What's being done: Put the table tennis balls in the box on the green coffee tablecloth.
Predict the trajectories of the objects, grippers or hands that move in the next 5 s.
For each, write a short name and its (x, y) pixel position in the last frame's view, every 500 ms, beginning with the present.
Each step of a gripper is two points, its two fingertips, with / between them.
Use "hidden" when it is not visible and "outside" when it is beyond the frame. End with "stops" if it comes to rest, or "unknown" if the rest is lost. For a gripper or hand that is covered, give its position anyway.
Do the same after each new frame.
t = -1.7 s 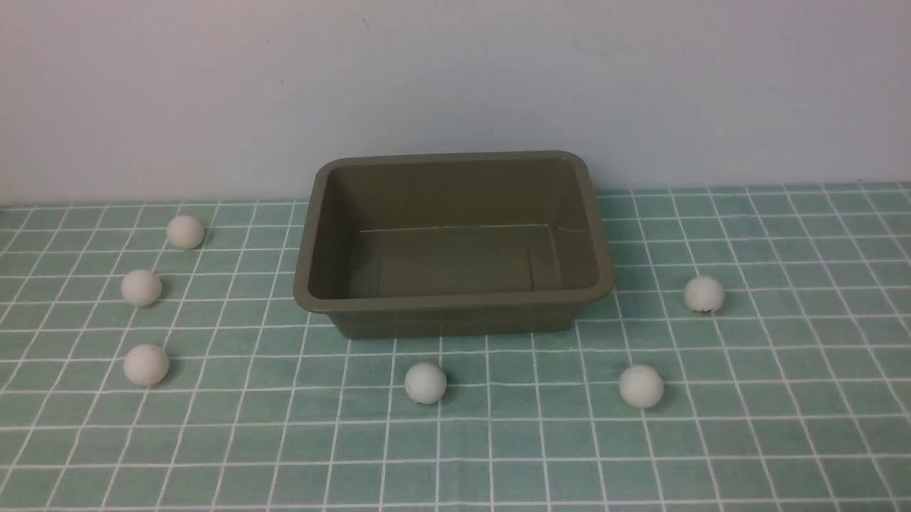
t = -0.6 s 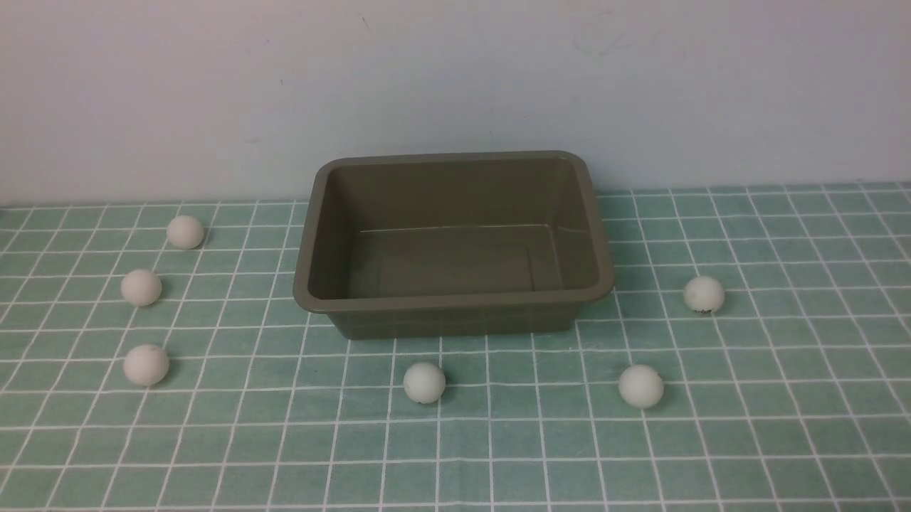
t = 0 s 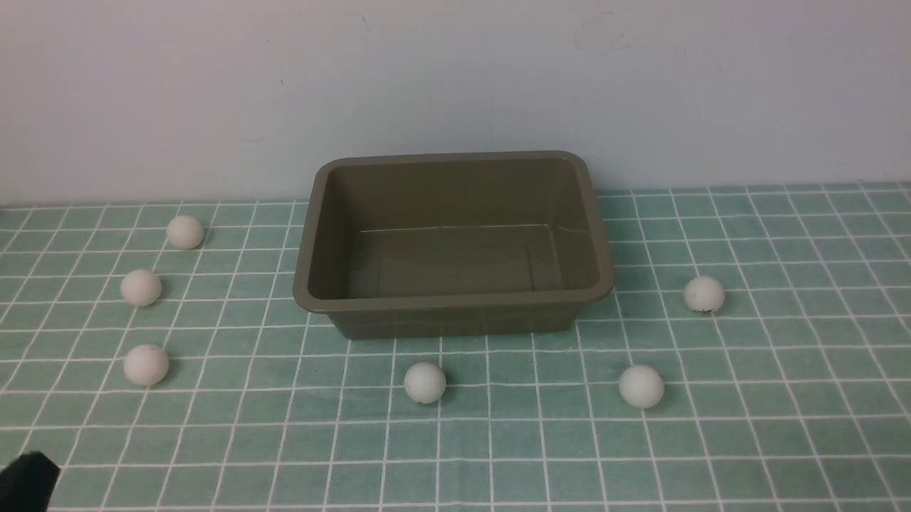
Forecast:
left gripper: outside outside outside outside (11, 205)/(78, 193) (95, 194)/(154, 190) (126, 220)/(178, 222) (149, 229)/(199, 228) (158, 226)/(208, 227) (164, 233)/(208, 234) (169, 222)/(214, 226)

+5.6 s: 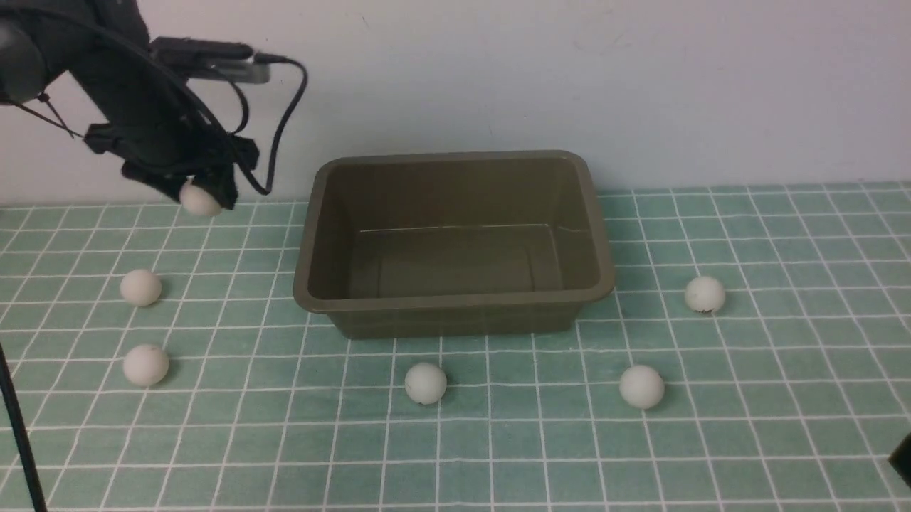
white table tennis ball: (201, 196) (392, 232) (446, 283) (442, 281) (439, 286) (438, 287) (438, 287) (438, 287) (438, 287) (441, 287) (482, 287)
white table tennis ball: (141, 287) (141, 287) hidden (141, 287) (141, 287) (141, 287) (139, 287) (150, 245) (251, 193) (390, 240) (381, 277)
left gripper: (174, 195)/(228, 202) (367, 211)/(414, 226) (335, 211)/(390, 227) (162, 189)/(232, 198) (93, 238)/(161, 237) (95, 267)/(162, 269) (109, 292)/(167, 294) (125, 249)/(172, 249) (226, 196)/(274, 197) (364, 220)/(413, 234) (318, 181)/(377, 199)

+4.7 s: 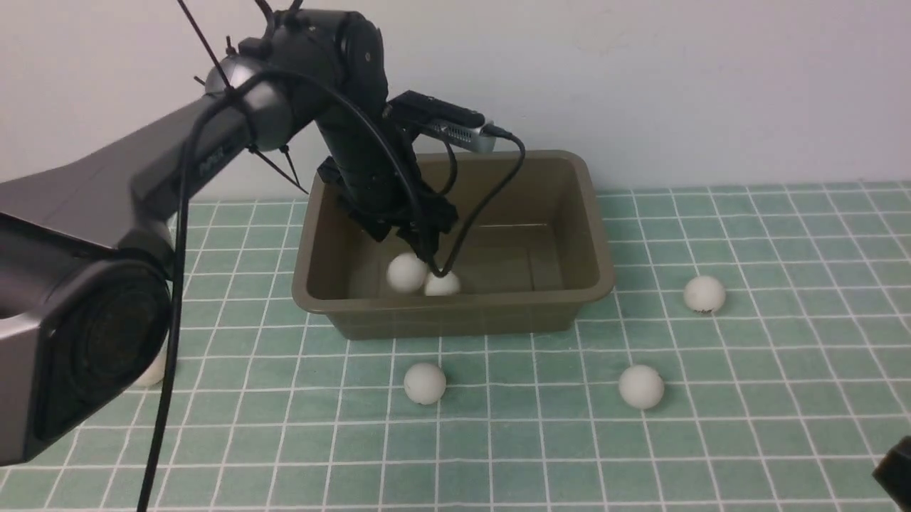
white table tennis ball: (443, 287) (508, 287) (525, 272) (504, 250) (474, 239) (448, 249) (446, 262) (445, 277) (444, 293) (456, 282) (468, 270)
white table tennis ball: (407, 273) (364, 280) (369, 270) (370, 274) (370, 279) (370, 279) (370, 277) (366, 274) (362, 270) (362, 276) (363, 281)
white table tennis ball: (145, 364) (145, 364) (145, 364) (145, 364) (145, 364) (148, 363) (144, 267) (272, 280) (400, 293) (411, 299) (423, 305)
left gripper: (379, 238)/(430, 256) (278, 144)/(342, 161) (111, 310)/(177, 323) (83, 344)/(156, 354) (104, 363)/(172, 373) (122, 373)/(174, 380) (118, 282)/(175, 280) (254, 262)/(306, 267) (390, 242)/(437, 255) (307, 220)/(369, 216) (225, 199)/(301, 177)

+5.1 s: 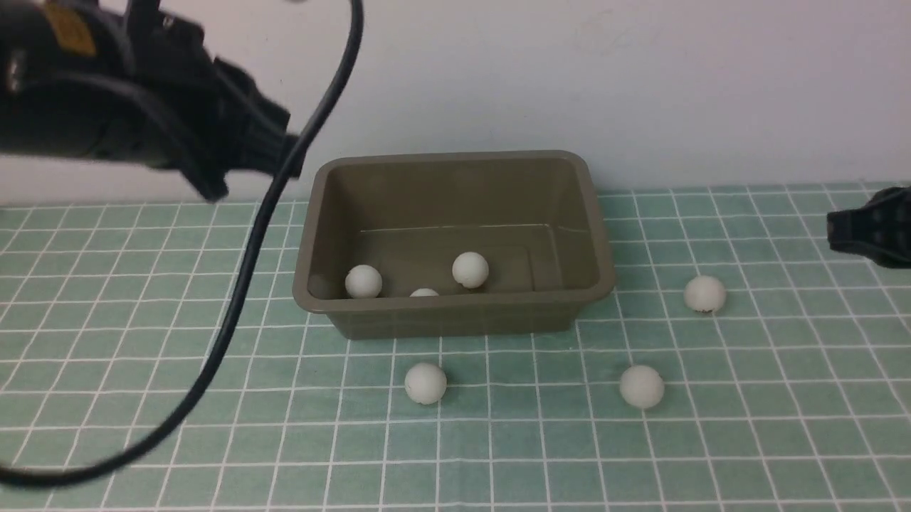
white table tennis ball: (470, 269) (460, 270) (452, 274) (445, 281) (442, 285) stops
white table tennis ball: (424, 306) (414, 304) (407, 304) stops
white table tennis ball: (703, 294) (703, 294) (703, 294) (708, 293) (640, 273) (543, 245) (494, 272) (448, 254) (419, 241) (434, 250) (465, 260)
left gripper: (214, 196)/(292, 172) (179, 347)/(251, 336) (156, 449)/(220, 411) (149, 476)/(212, 431) (149, 477)/(213, 432) (149, 478)/(213, 432) (149, 479)/(214, 433) (150, 484)/(214, 439) (151, 493)/(214, 447) stops
right gripper: (836, 242)/(890, 262) (768, 258)/(824, 260) (707, 272)/(767, 264) (691, 295)/(739, 286) (621, 283)/(662, 274) (524, 258)/(563, 245) (546, 193)/(597, 171) (607, 217)/(655, 203) (652, 347)/(694, 352) (627, 380)/(670, 377) (623, 403)/(663, 394)

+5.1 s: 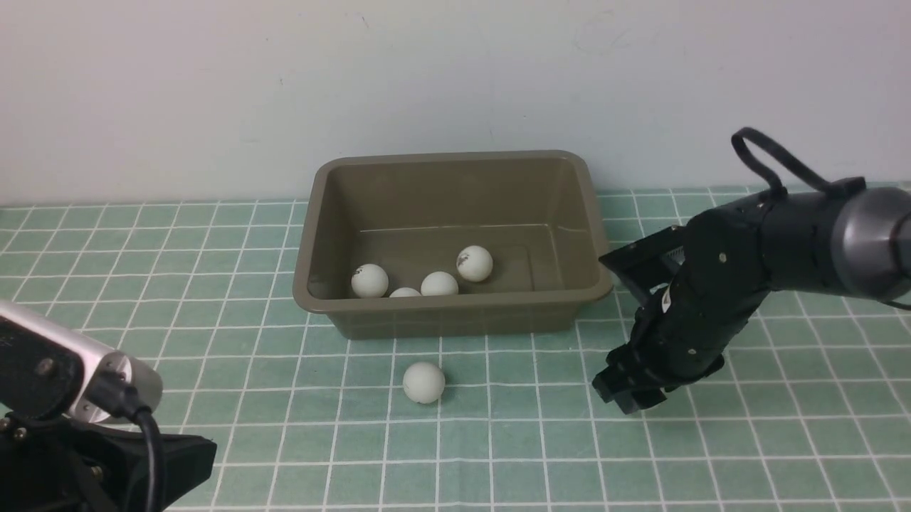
white table tennis ball: (474, 263) (501, 268) (524, 269) (515, 304) (483, 302) (477, 302) (475, 302) (477, 302) hidden hidden hidden
white table tennis ball: hidden hidden hidden (515, 243) (495, 228) (486, 228) (484, 229) (490, 230) stops
left gripper: (151, 498)/(214, 454) (151, 498)/(214, 454) (151, 498)/(214, 454) (178, 509)/(246, 484) (256, 509)/(326, 491) (348, 441)/(406, 423) (406, 398)/(456, 382) (416, 400)/(462, 386) (424, 406)/(469, 393) (427, 404)/(473, 395) (417, 368)/(458, 346)
right gripper: (623, 408)/(663, 398) (592, 339)/(631, 326) (518, 233)/(555, 223) (501, 235)/(537, 229) (542, 112)/(585, 104) outside outside outside outside outside outside

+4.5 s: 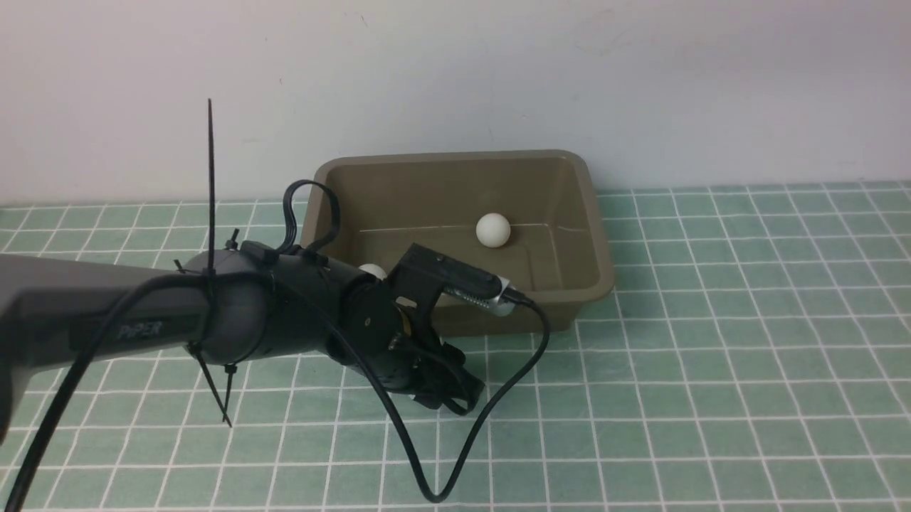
white table tennis ball: hidden hidden (436, 286) (432, 284) (413, 277) (414, 276) (433, 279) (449, 280) stops
white table tennis ball: hidden hidden (477, 302) (481, 300) (503, 298) (510, 306) stops
white table tennis ball: (492, 230) (492, 230) (492, 230) (493, 230) (502, 225) (516, 223) (506, 224) (492, 227) (482, 230) (486, 230) (491, 230)
left gripper: (427, 404)/(473, 395) (417, 368)/(458, 346) (418, 322)/(456, 294) (458, 261)/(496, 251) (457, 262)/(500, 260) (437, 207)/(484, 204) (364, 238)/(385, 185) (230, 273)/(215, 203) (104, 277)/(64, 228) outside outside

